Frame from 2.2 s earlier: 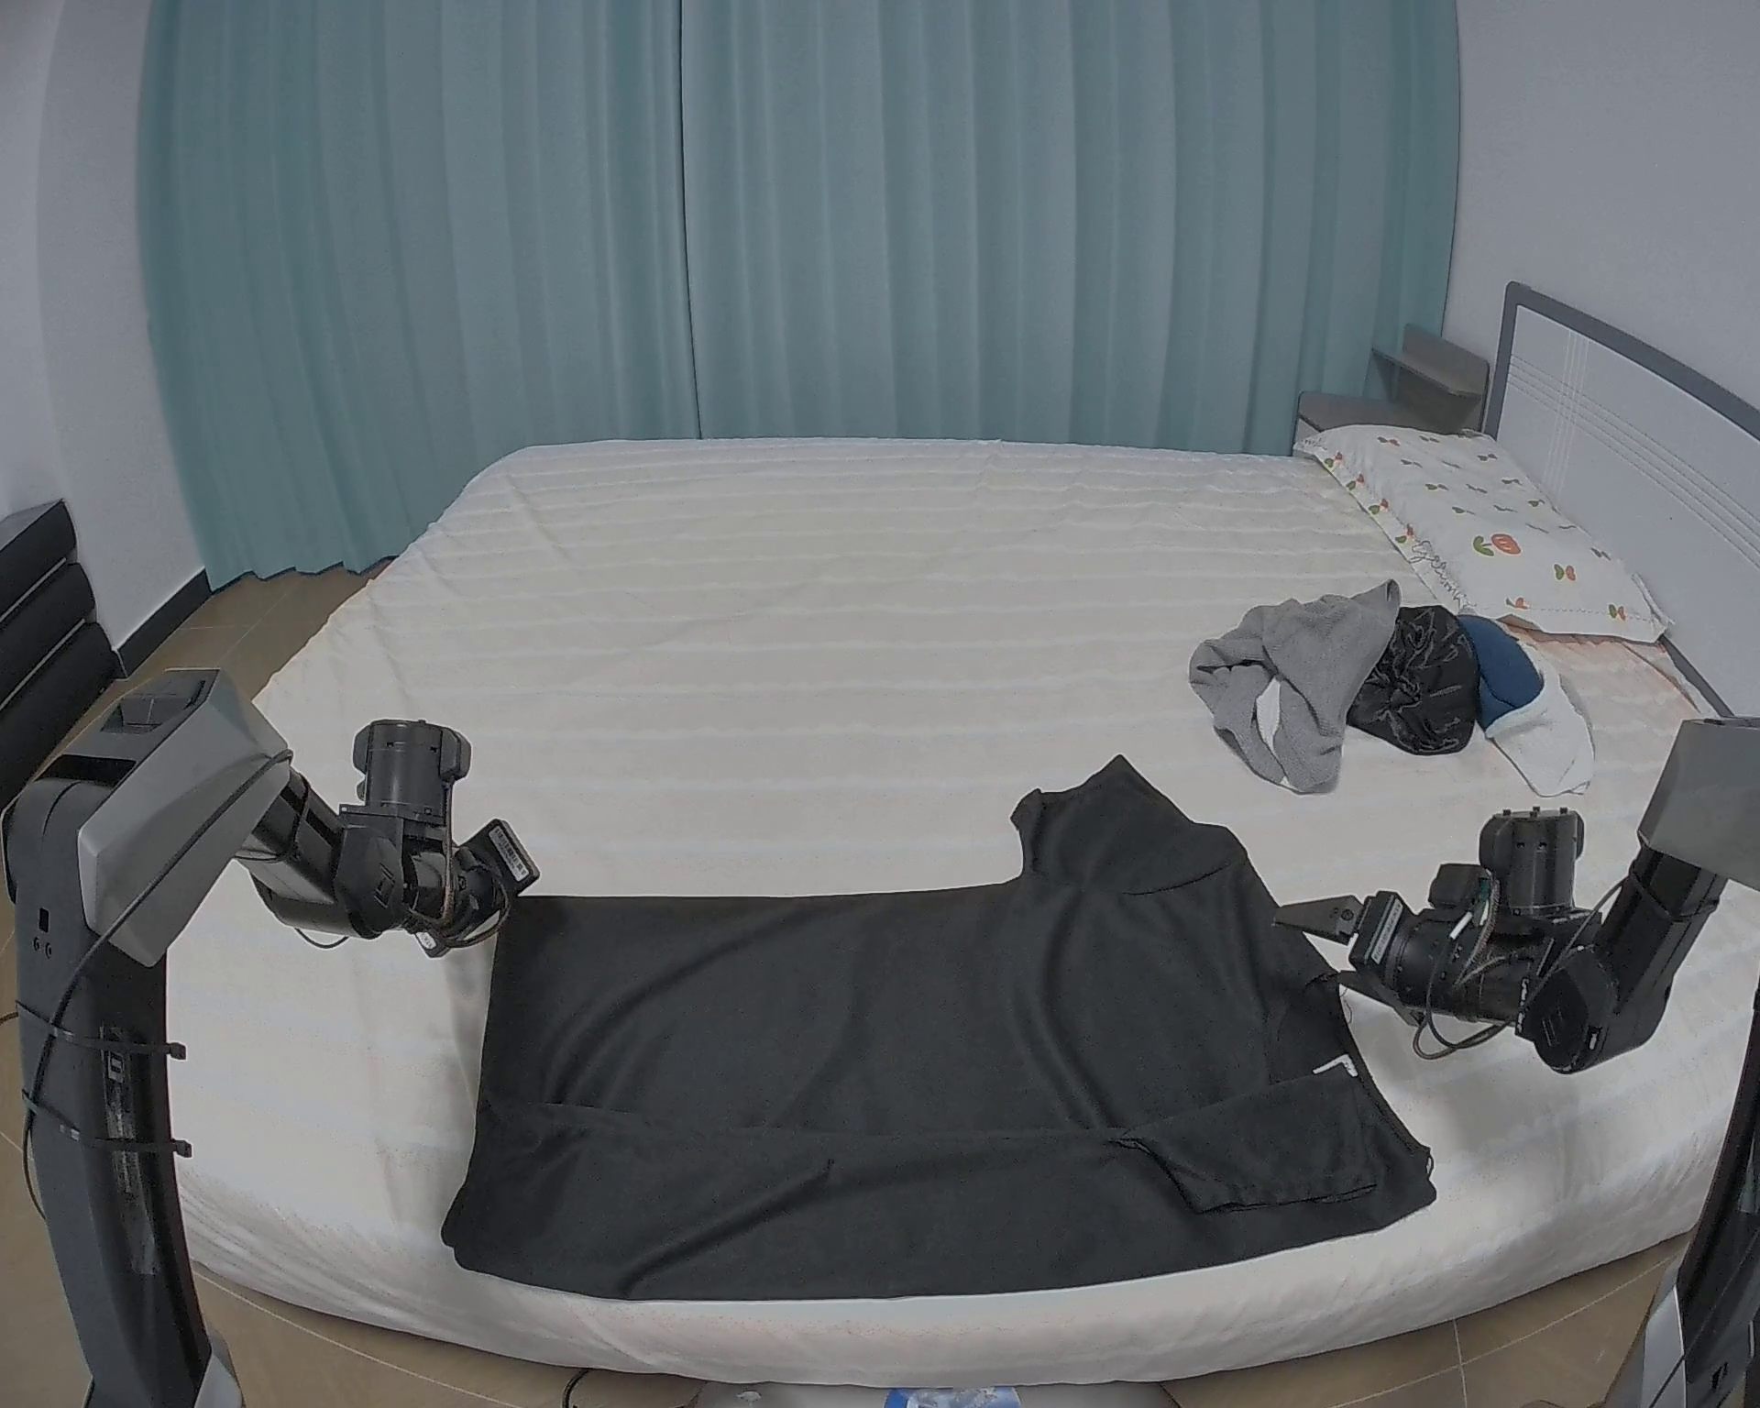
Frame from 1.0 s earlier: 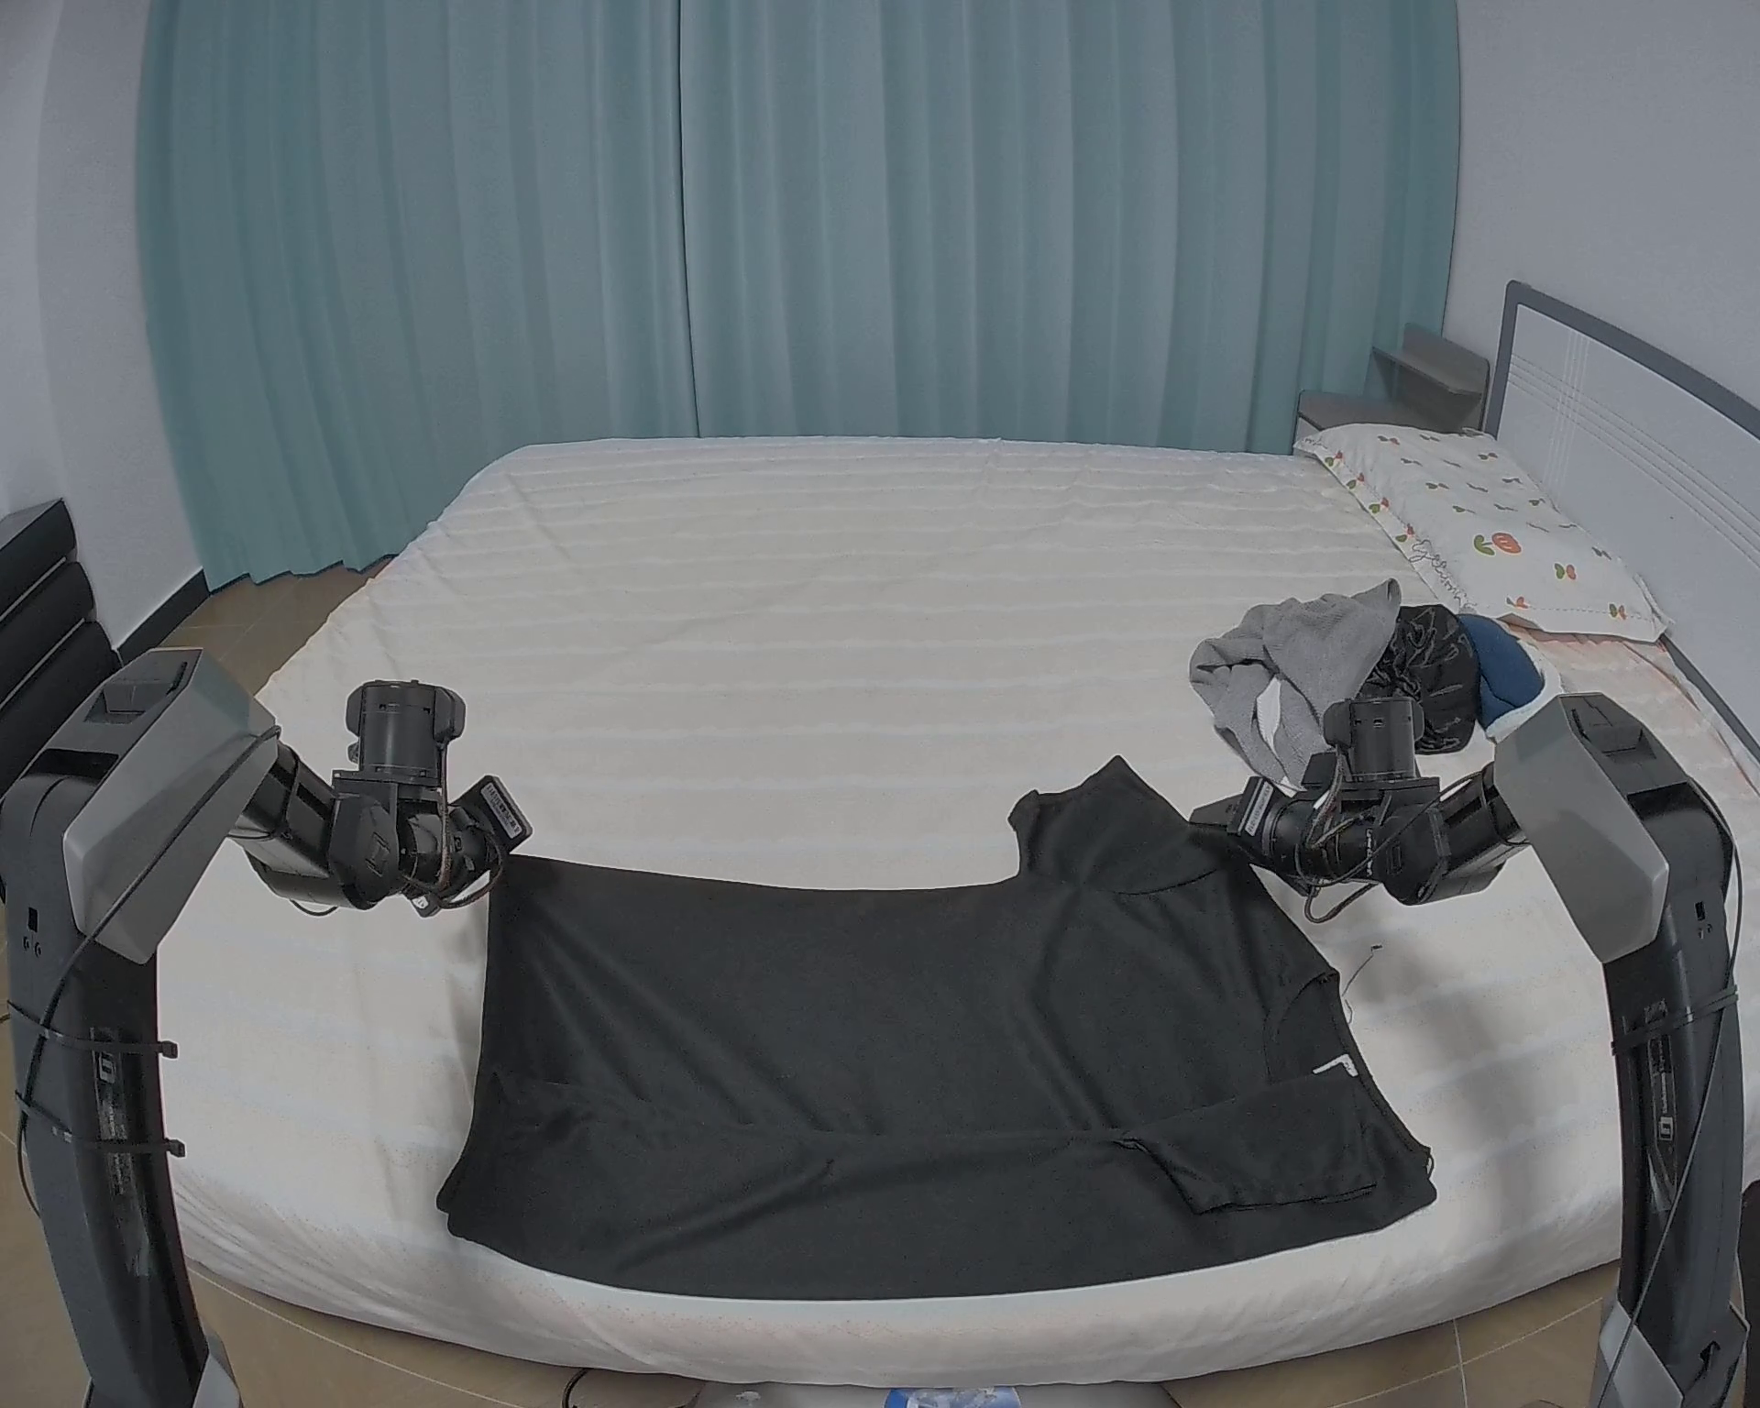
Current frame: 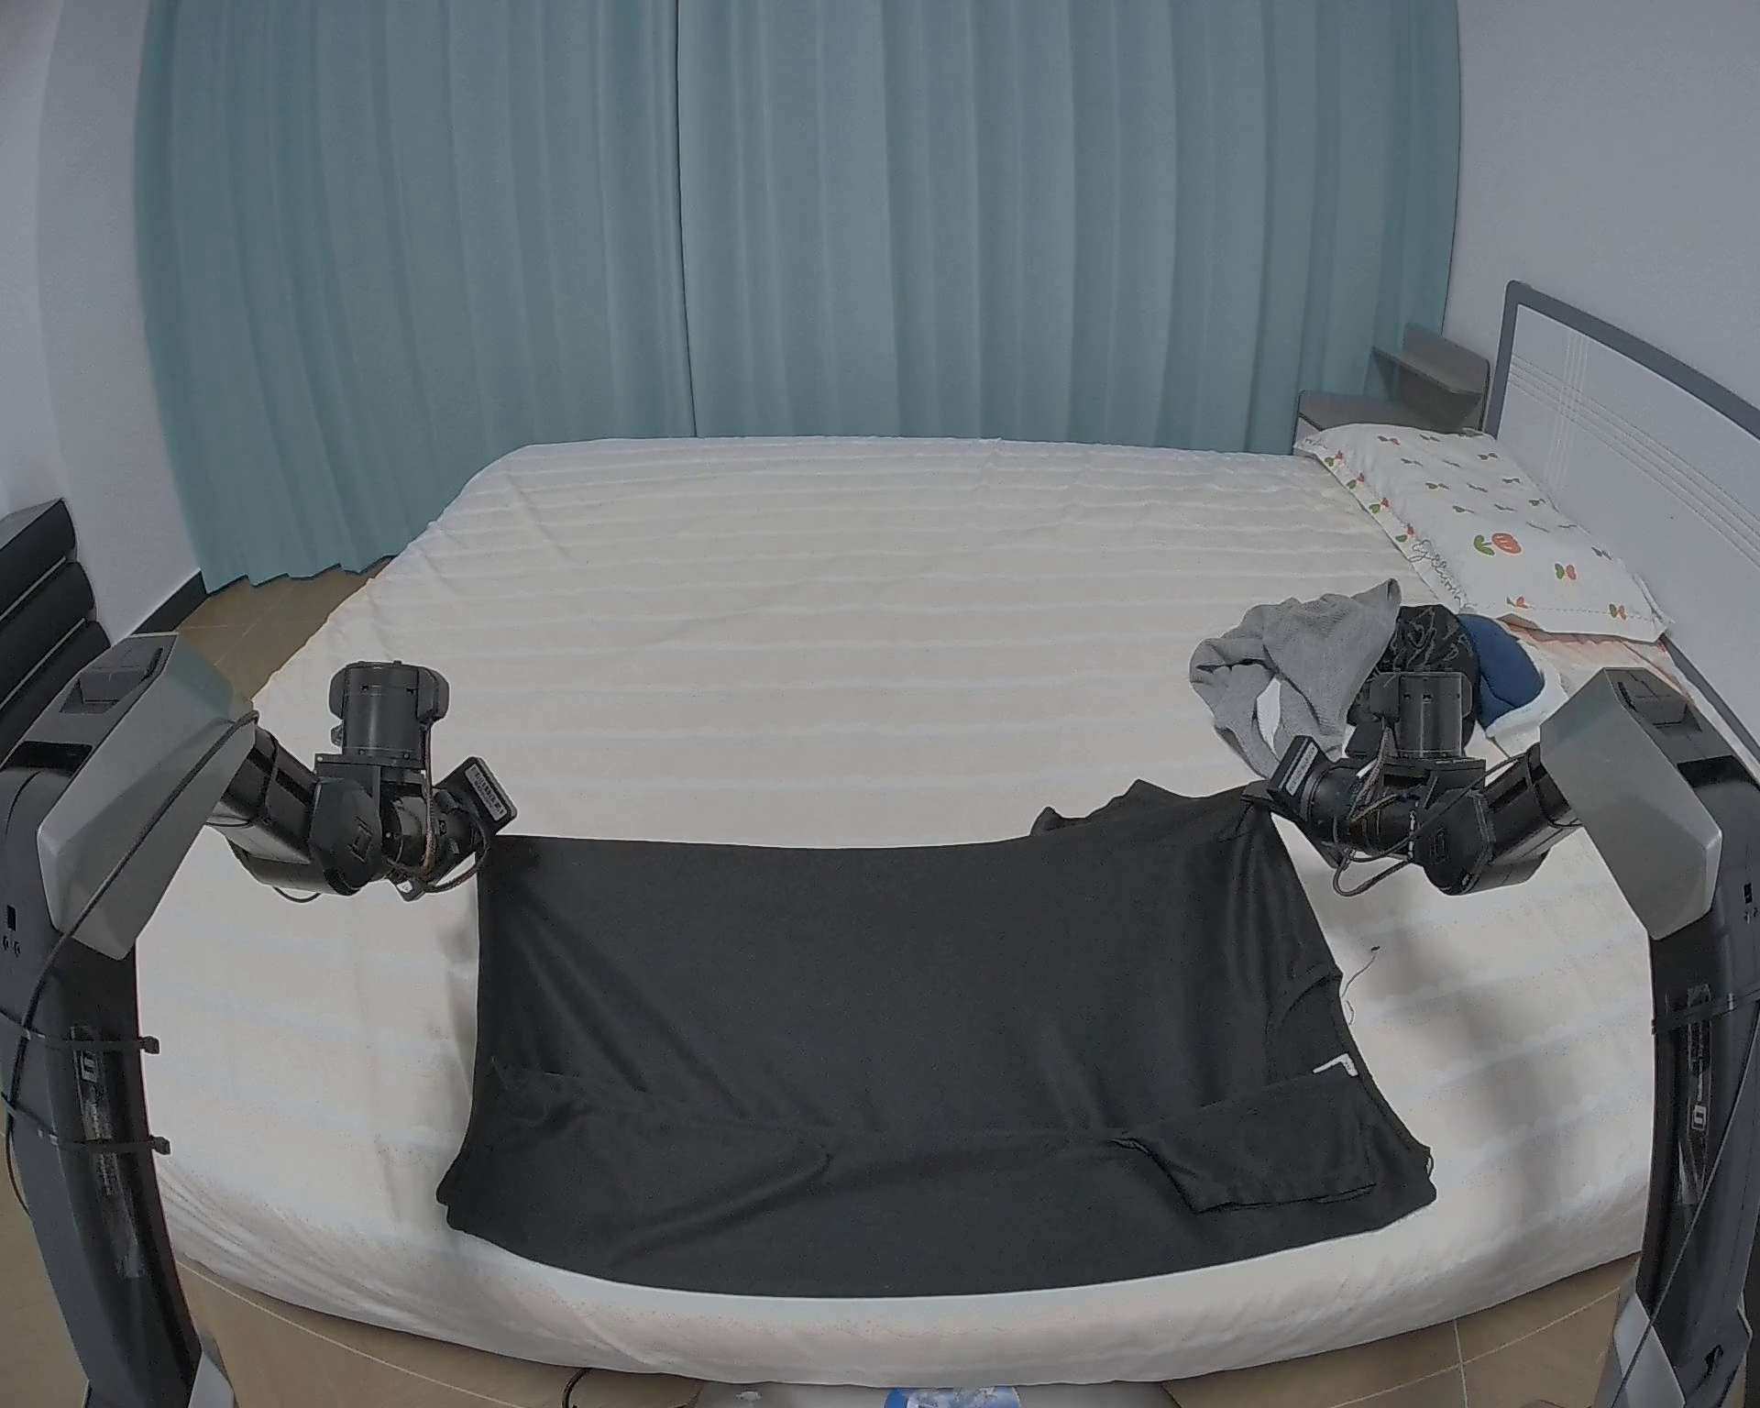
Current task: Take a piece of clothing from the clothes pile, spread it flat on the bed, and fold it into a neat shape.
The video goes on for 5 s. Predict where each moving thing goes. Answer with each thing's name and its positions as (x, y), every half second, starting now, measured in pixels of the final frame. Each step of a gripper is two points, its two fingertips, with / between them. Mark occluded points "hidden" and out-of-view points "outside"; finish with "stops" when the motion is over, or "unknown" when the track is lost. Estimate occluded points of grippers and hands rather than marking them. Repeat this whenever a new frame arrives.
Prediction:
black T-shirt: (921, 1037) (921, 1037) (924, 1059) (928, 1100) (933, 1126) (935, 1128) (935, 1128) (935, 1128) (935, 1125) (941, 1117) (949, 1108)
robot's left gripper: (477, 834)/(481, 830) (474, 838)/(479, 834) (456, 870)/(461, 866) (442, 955)/(448, 952) (450, 1048)/(474, 1037) (414, 1019)/(514, 958) (469, 1009)/(557, 941) (497, 991)/(502, 986) (482, 988)/(487, 983) (484, 988)/(489, 984) (497, 983)/(502, 978)
robot's right gripper: (1254, 789)/(1257, 792) (1265, 800)/(1268, 804) (1284, 842)/(1286, 846) (1322, 927)/(1326, 930) (1325, 1019)/(1333, 1024) (1307, 923)/(1365, 981) (1300, 918)/(1350, 989) (1297, 929)/(1349, 999) (1297, 946)/(1331, 990) (1328, 951)/(1332, 955) (1349, 935)/(1352, 940)

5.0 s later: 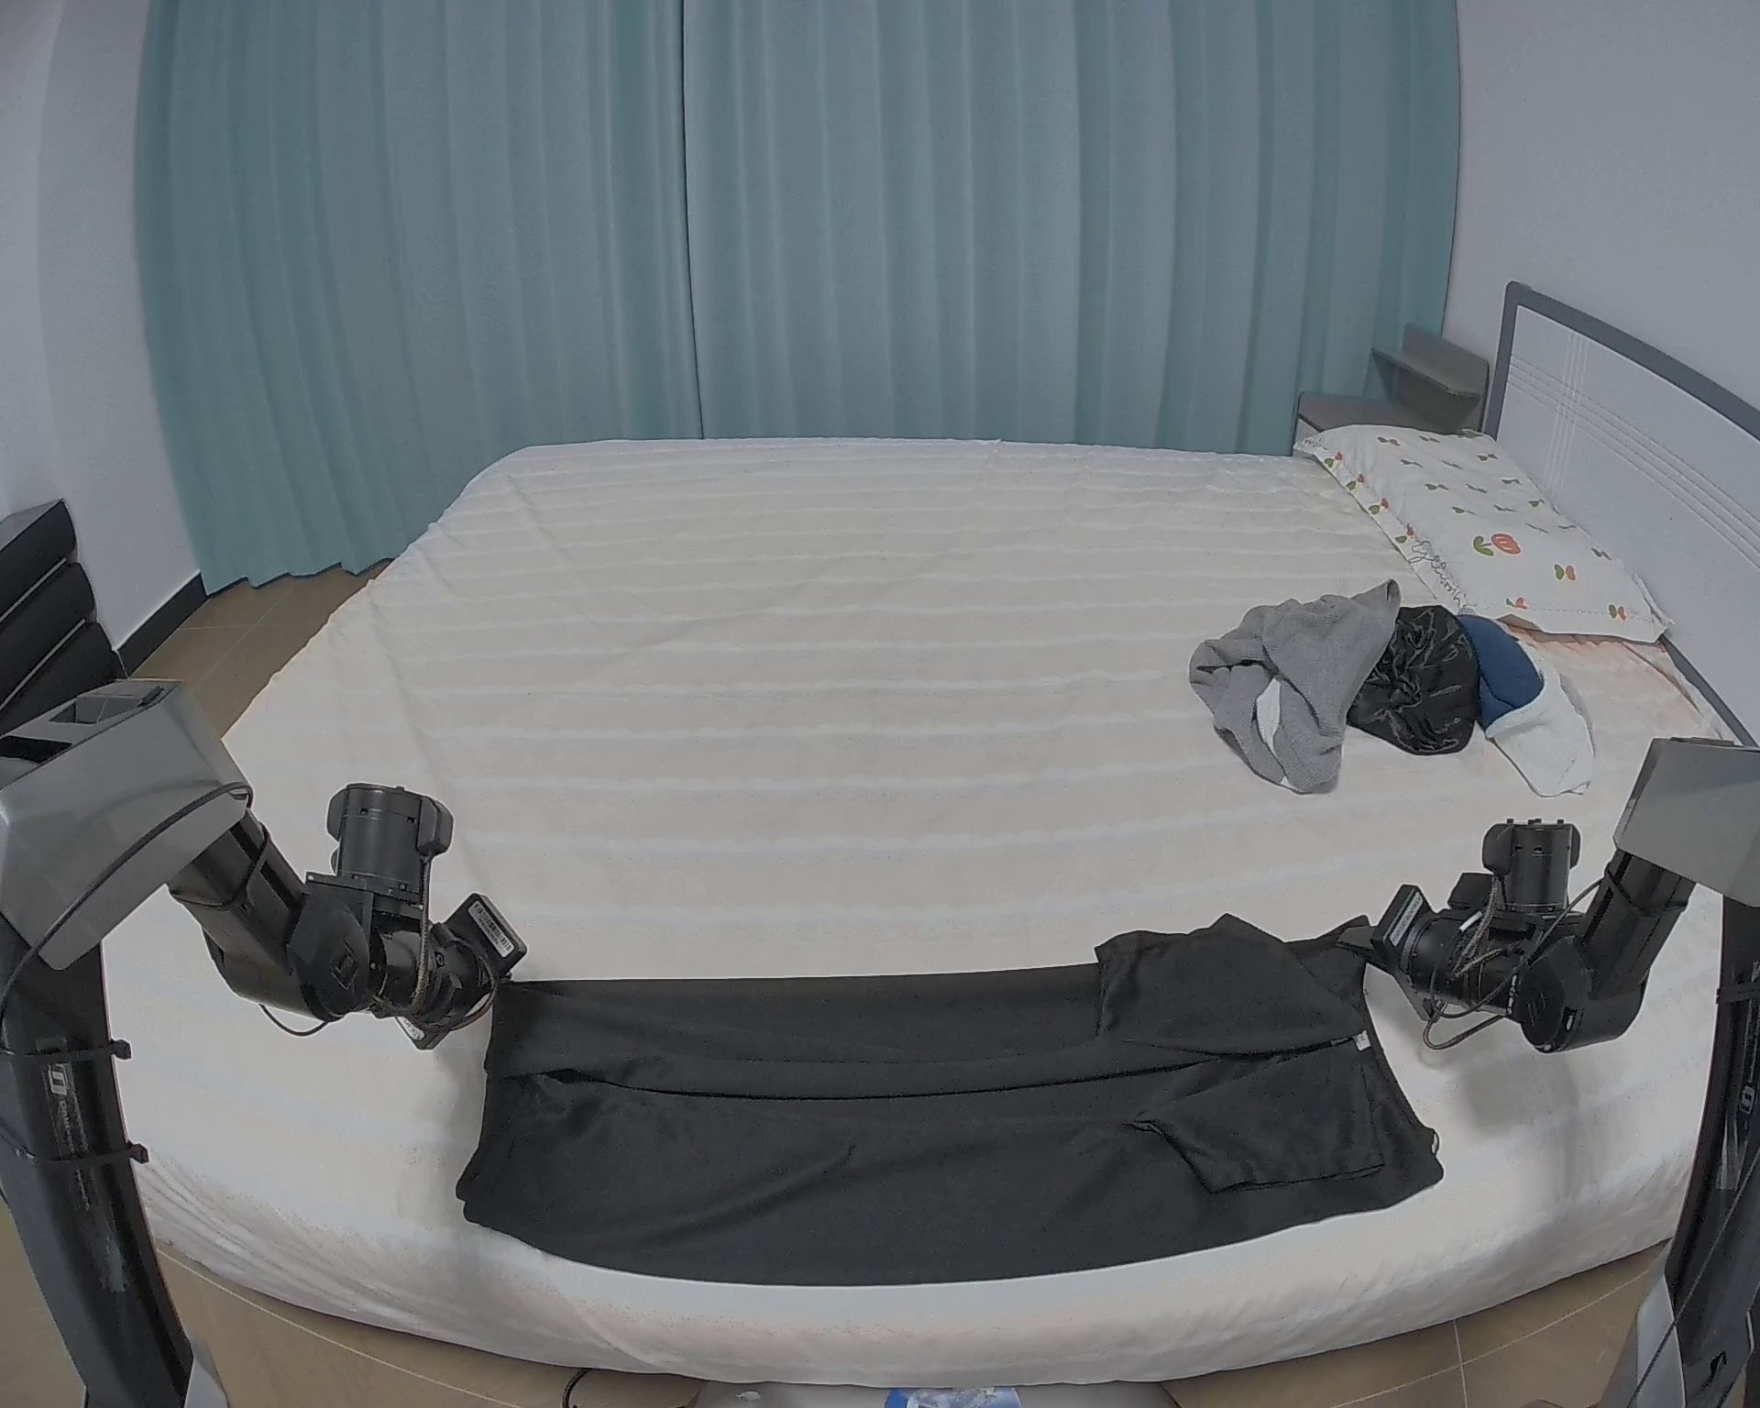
robot's left gripper: (497, 983)/(502, 978) (501, 997)/(549, 951) (478, 1002)/(547, 913) (473, 995)/(538, 903) (473, 1000)/(539, 909) (469, 1029)/(542, 941) (489, 1072)/(576, 995) (512, 1030)/(517, 1026) (506, 999)/(512, 994) (507, 1003)/(513, 998) (504, 1015)/(514, 1009)
robot's right gripper: (1349, 935)/(1352, 940) (1346, 928)/(1357, 944) (1322, 871)/(1372, 943) (1267, 919)/(1321, 980) (1305, 991)/(1308, 993) (1318, 1003)/(1321, 1006) (1300, 958)/(1351, 1016) (1285, 966)/(1358, 1029) (1269, 985)/(1350, 1055) (1279, 983)/(1359, 1053) (1314, 1027)/(1323, 1034)

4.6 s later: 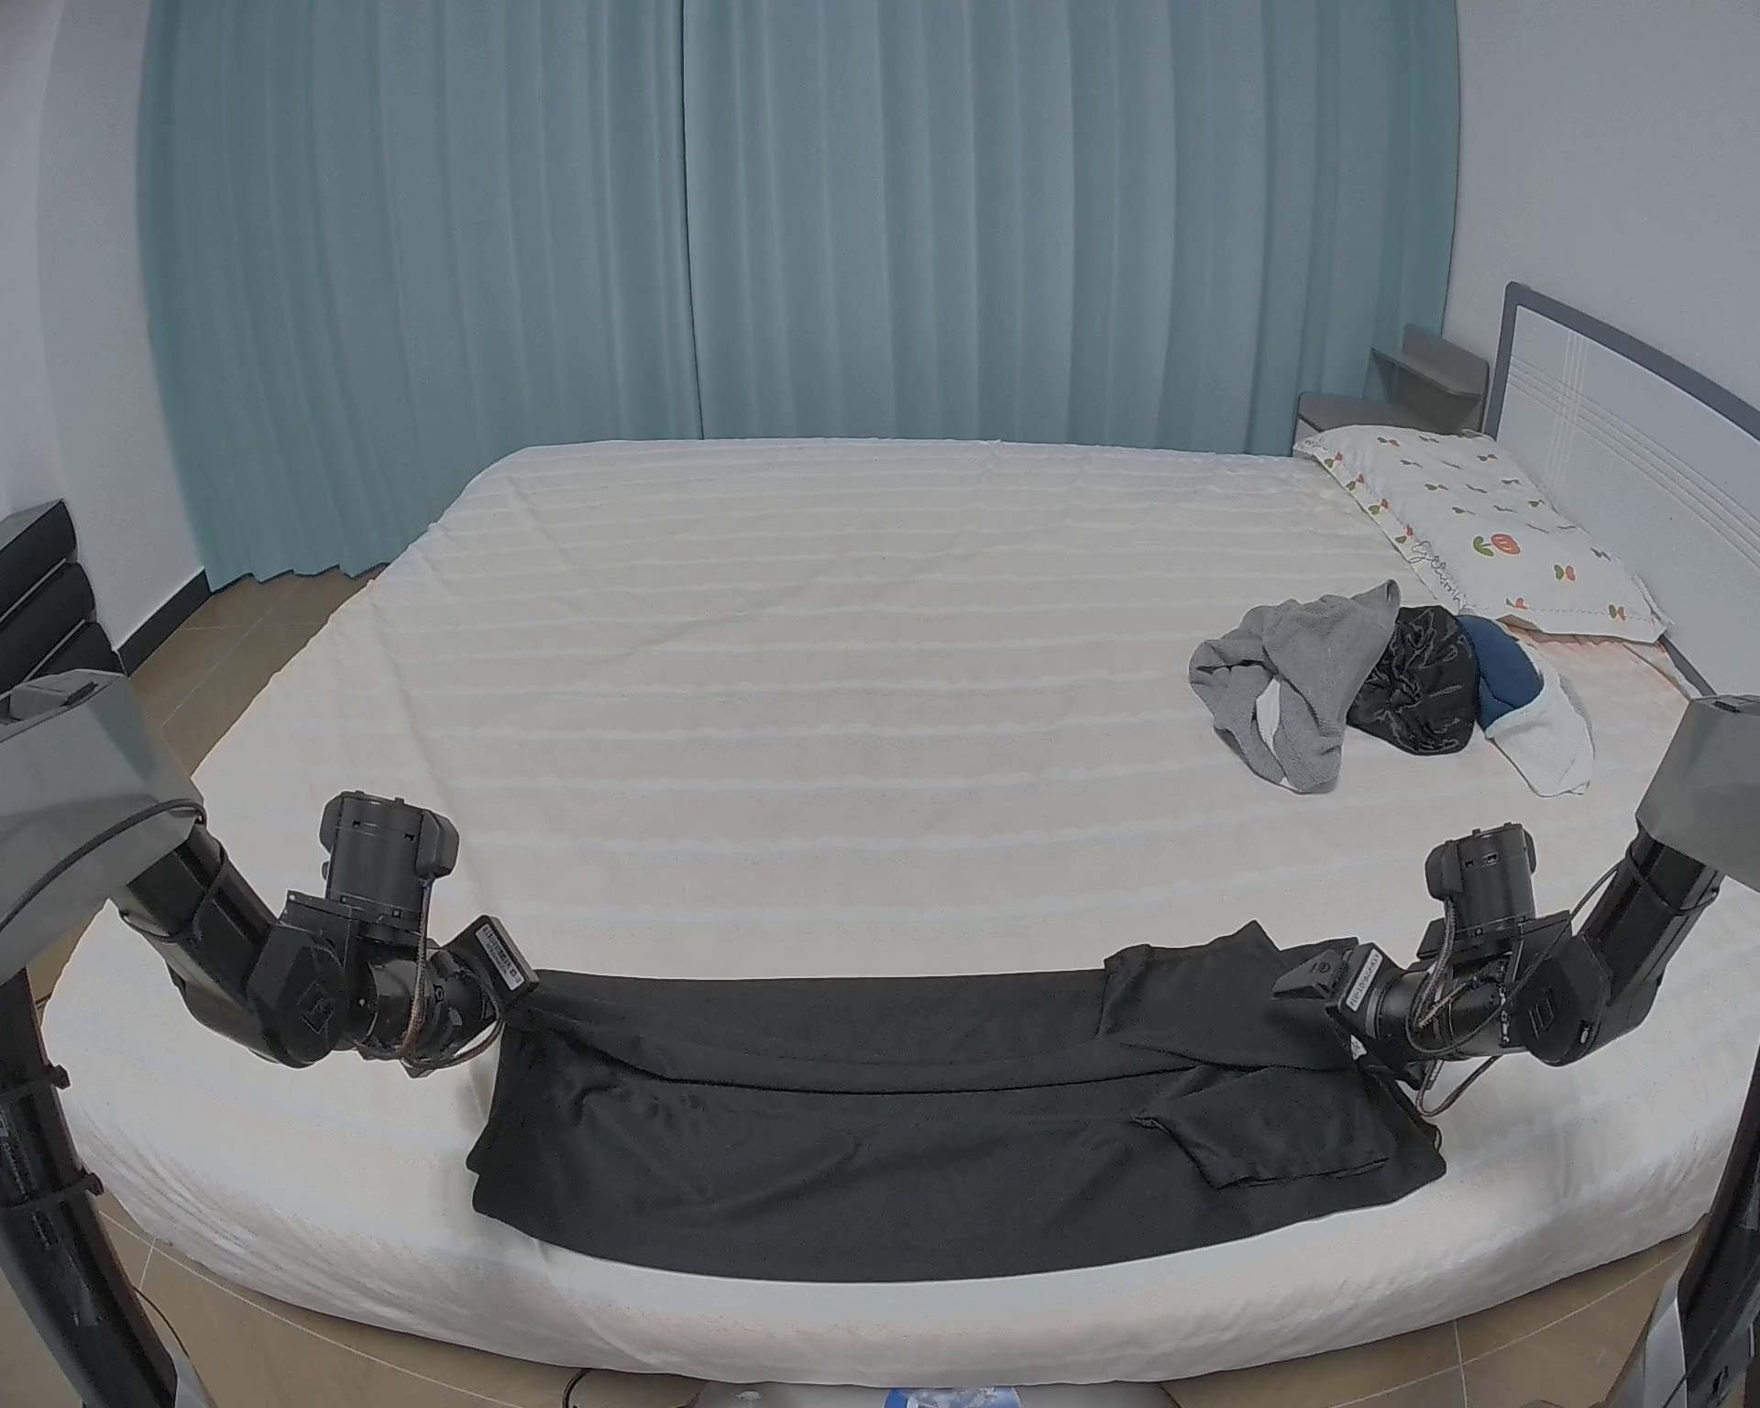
robot's left gripper: (507, 1005)/(513, 1001) (493, 1029)/(523, 1008) (472, 1047)/(565, 979) (501, 1013)/(507, 1009) (497, 1003)/(503, 999) (498, 1001)/(503, 997) (496, 996)/(502, 992) (491, 926)/(496, 922) (476, 911)/(480, 906) (477, 1027)/(483, 1024) (438, 1058)/(536, 1011)
robot's right gripper: (1280, 987)/(1360, 1056) (1316, 1028)/(1321, 1032) (1314, 1027)/(1320, 1032) (1314, 1017)/(1319, 1022) (1318, 1017)/(1326, 1023) (1280, 959)/(1357, 1029) (1314, 985)/(1319, 989) (1330, 871)/(1334, 877) (1338, 906)/(1342, 911) (1338, 997)/(1343, 1001) (1309, 966)/(1386, 1021)

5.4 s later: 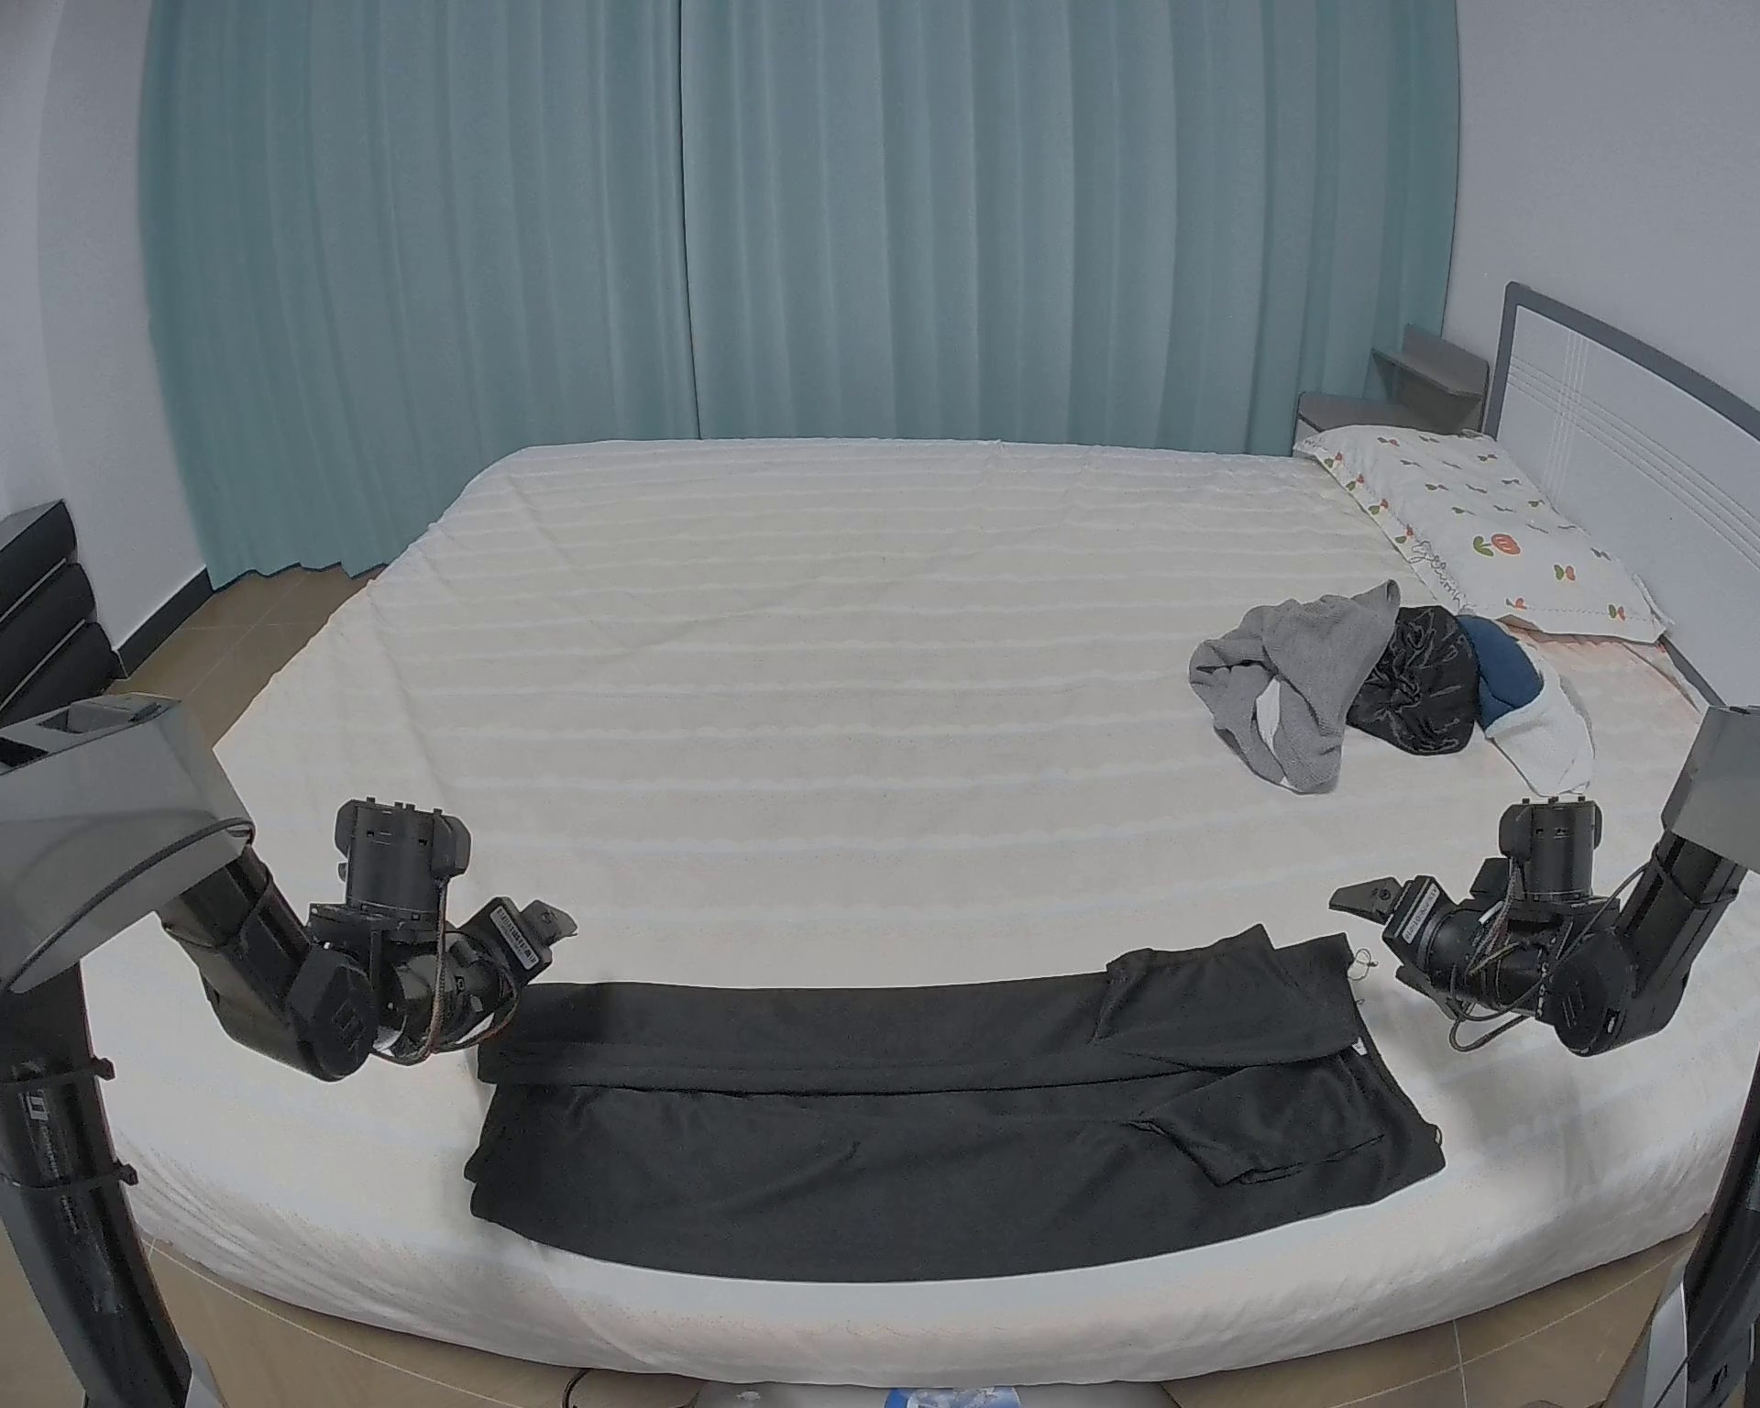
black T-shirt: (949, 1114) (949, 1114) (949, 1114) (949, 1114) (949, 1114) (947, 1074) (946, 1049) stops
robot's left gripper: (477, 1004)/(566, 932) (518, 986)/(523, 982) (502, 991)/(506, 987) (497, 997)/(502, 993) (442, 1011)/(517, 926) (426, 1062)/(497, 968) (443, 1089)/(512, 993) stops
robot's right gripper: (1339, 898)/(1402, 968) (1327, 893)/(1382, 970) (1328, 929)/(1350, 960) (1348, 931)/(1352, 937) (1347, 872)/(1394, 958) (1307, 972)/(1360, 1062) (1259, 989)/(1316, 1073) (1241, 1039)/(1303, 1118) (1246, 1014)/(1303, 1098) stops

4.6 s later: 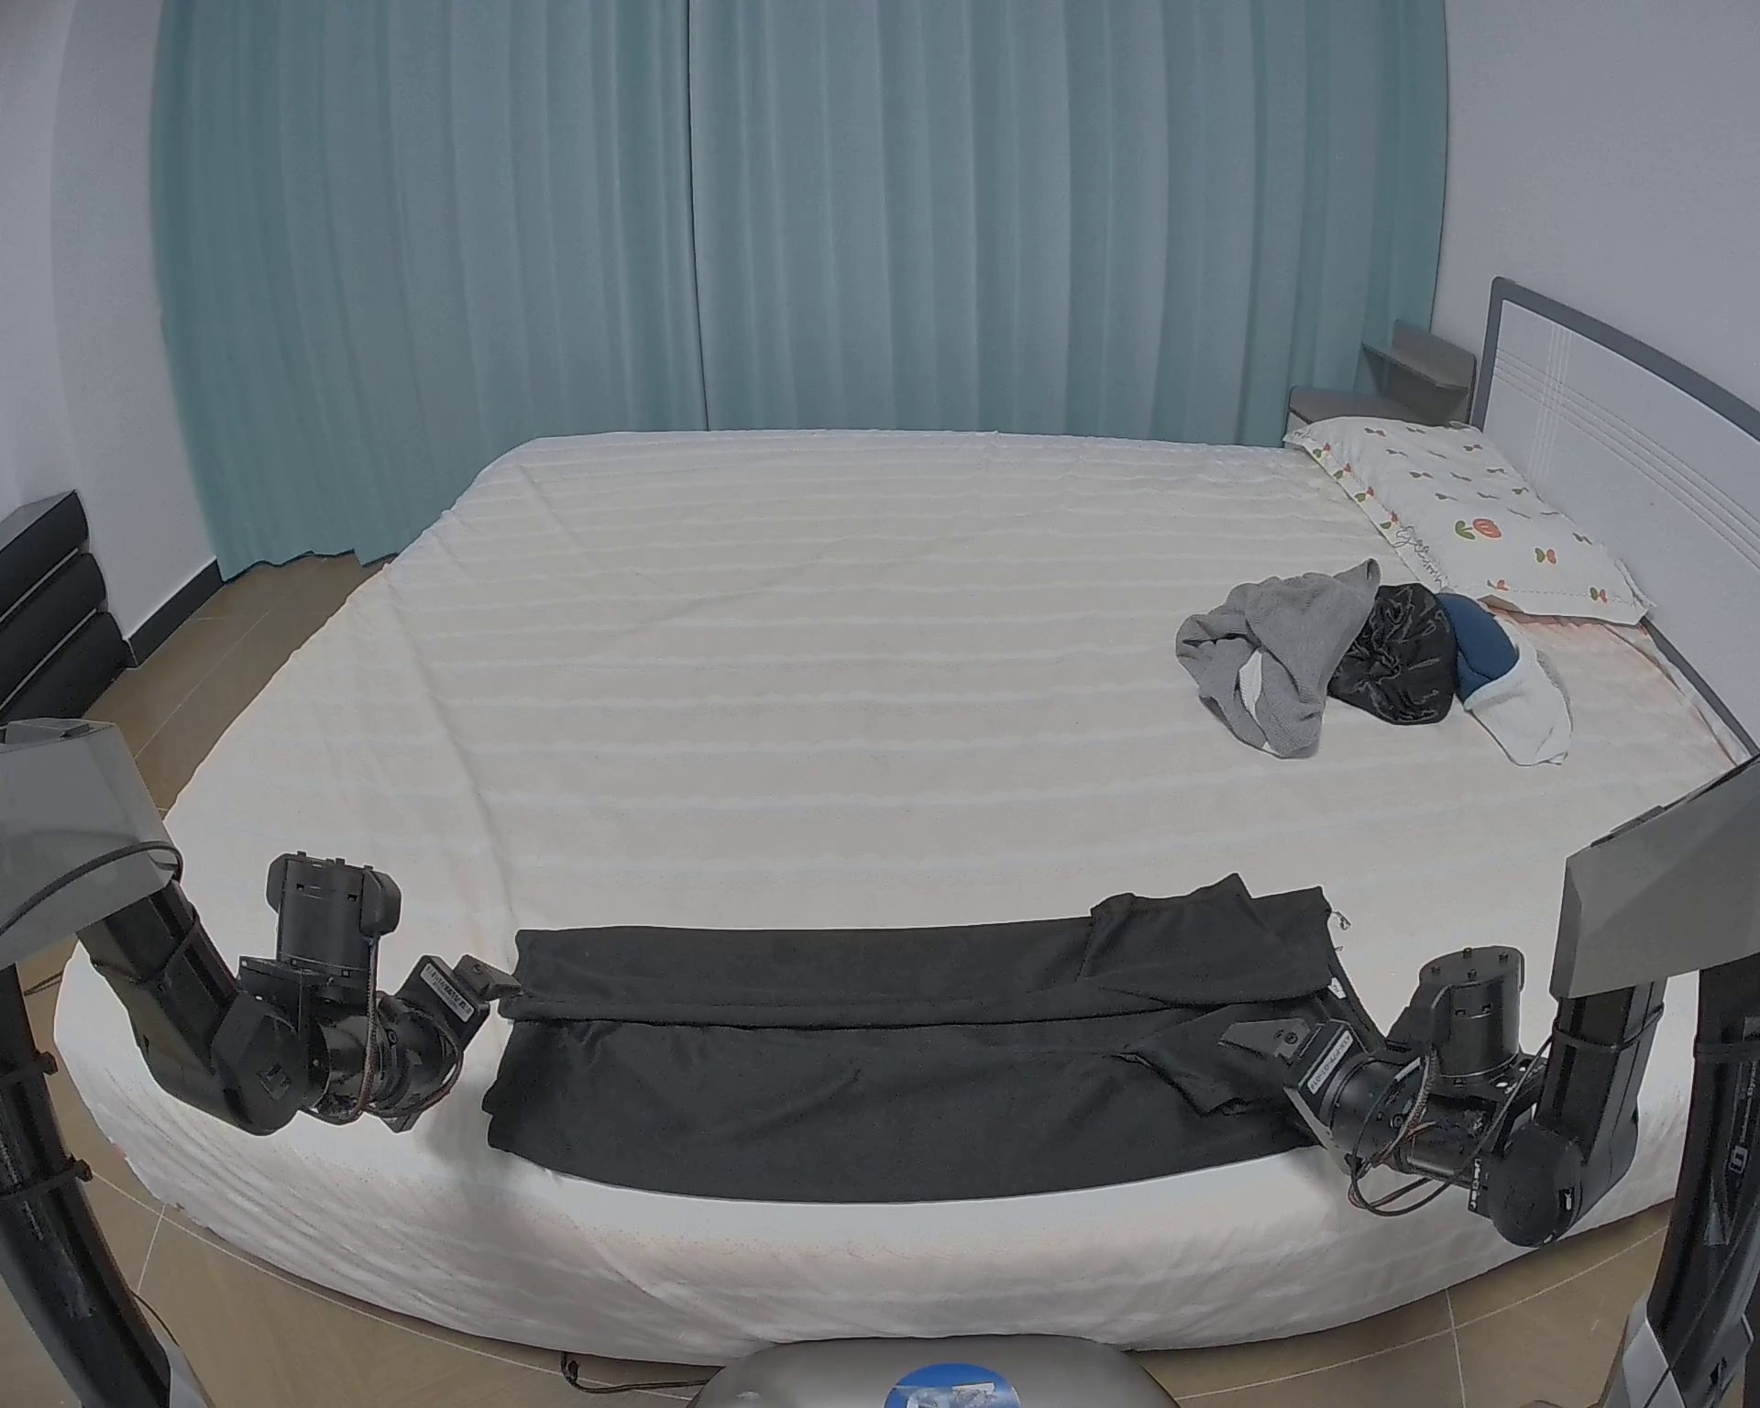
robot's left gripper: (444, 1089)/(512, 993) (443, 1091)/(512, 995) (443, 1093)/(512, 997) (443, 1098)/(512, 1004) (442, 1100)/(511, 1005) (440, 1099)/(509, 1004) (438, 1082)/(507, 987) (471, 1108)/(532, 1047) (487, 1120)/(492, 1116) (471, 1140)/(498, 1122) (422, 1067)/(504, 994)
robot's right gripper: (1232, 1031)/(1290, 1111) (1242, 1017)/(1298, 1100) (1231, 1019)/(1287, 1101) (1265, 1063)/(1268, 1068) (1273, 1084)/(1276, 1089) (1251, 1078)/(1313, 1148) (1316, 959)/(1368, 1047) (1330, 948)/(1373, 1041) stops

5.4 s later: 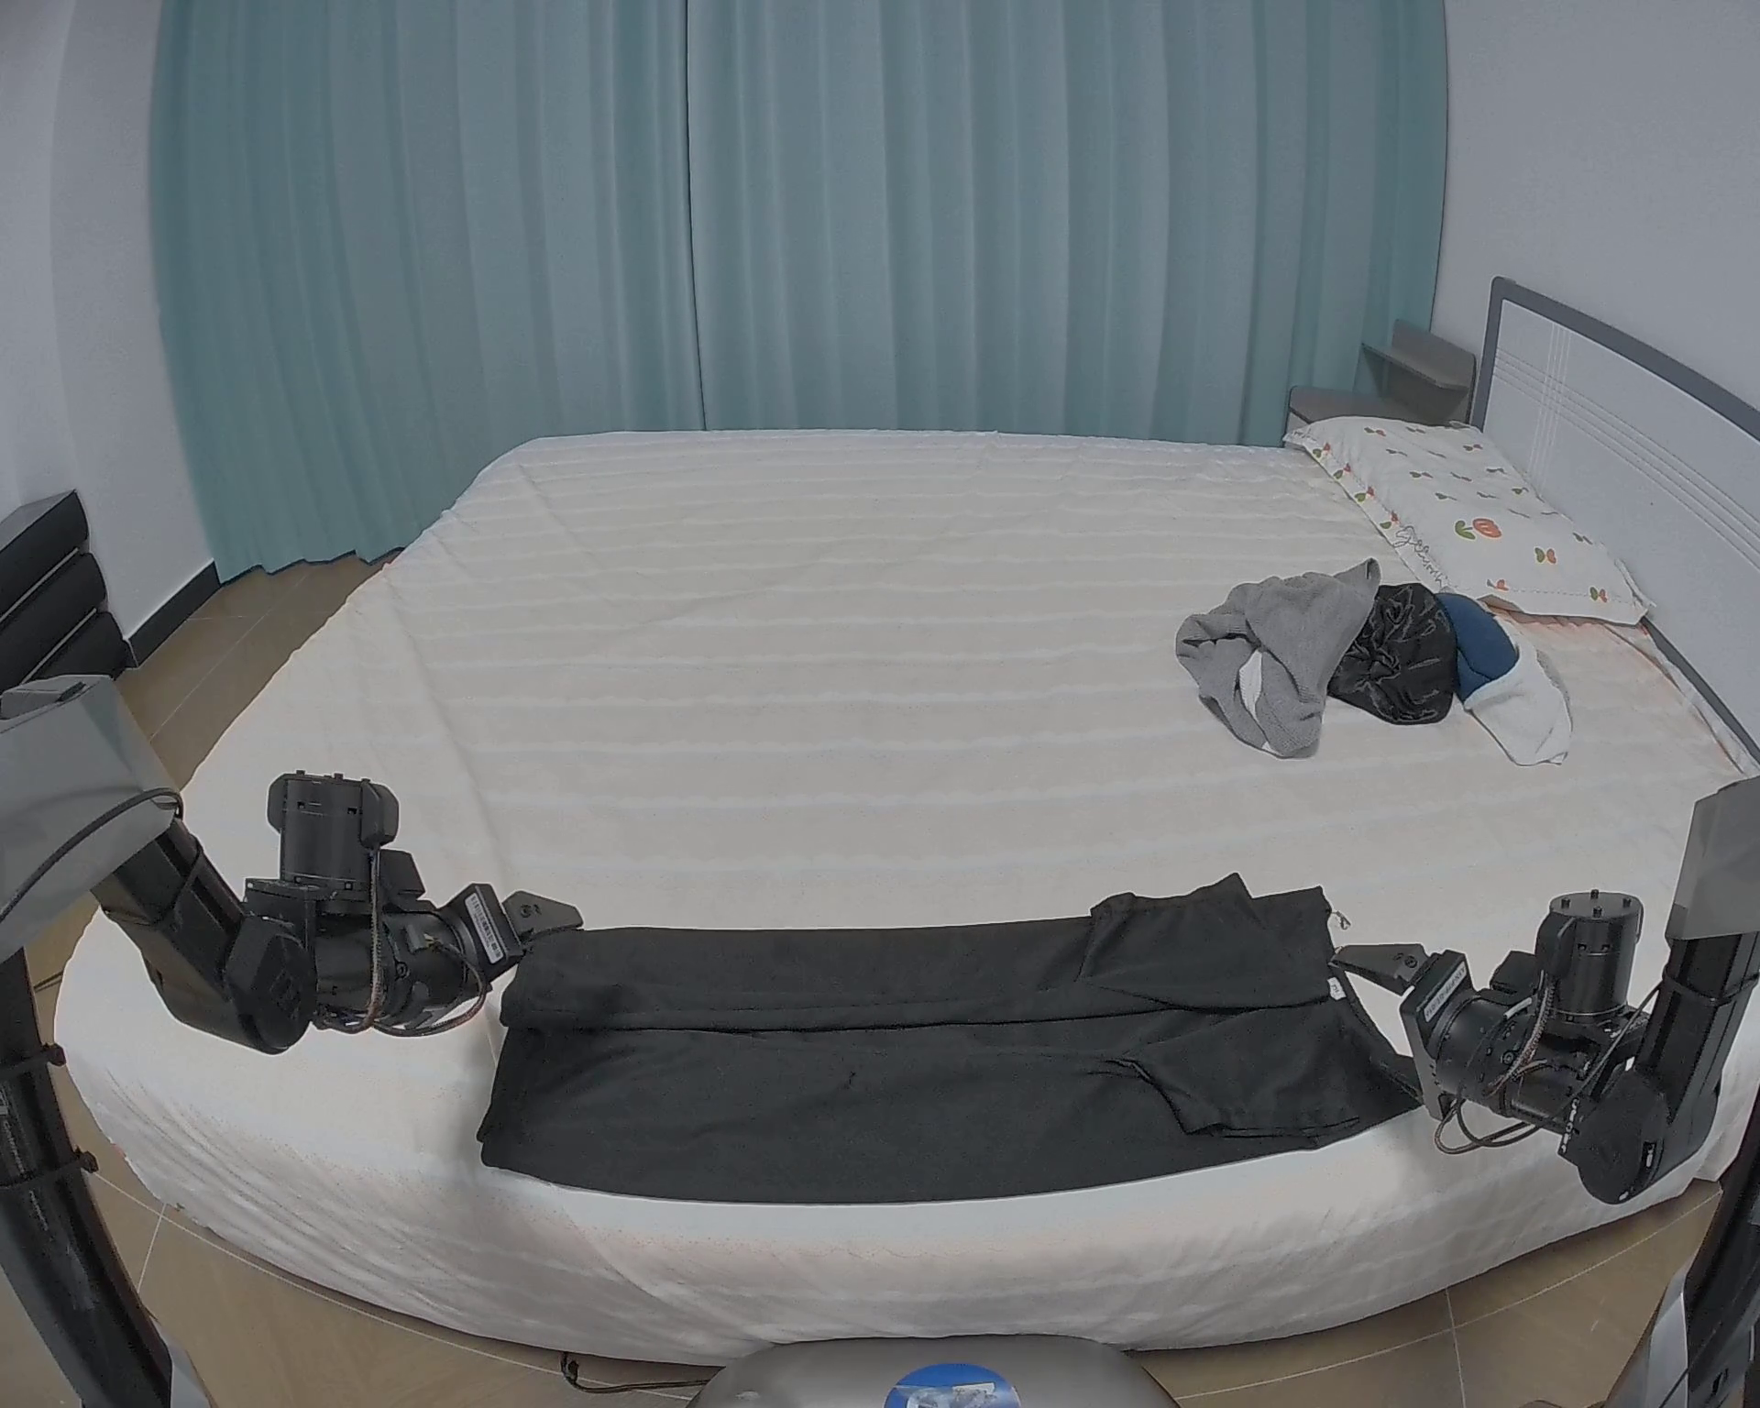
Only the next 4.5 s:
black T-shirt: (943, 1051) (943, 1051) (943, 1051) (943, 1051) (943, 1051) (945, 1037) (941, 1014) (921, 1007) (872, 1002) (807, 1001)
robot's left gripper: (487, 986)/(575, 925) (505, 1008)/(602, 974) (513, 1026)/(608, 1002) (551, 1022)/(558, 1020) (540, 1010)/(546, 1007) (540, 1013)/(547, 1012) (544, 1004)/(551, 1002) (545, 997)/(552, 994) (559, 982)/(566, 979) (588, 941)/(595, 937)
robot's right gripper: (1341, 955)/(1375, 1050) (1335, 958)/(1371, 1054) (1333, 957)/(1368, 1052) (1334, 957)/(1369, 1052) (1347, 945)/(1380, 1042) (1358, 935)/(1389, 1032) (1365, 929)/(1395, 1027) (1368, 926)/(1397, 1024) (1390, 916)/(1416, 1015) (1380, 931)/(1406, 1028)

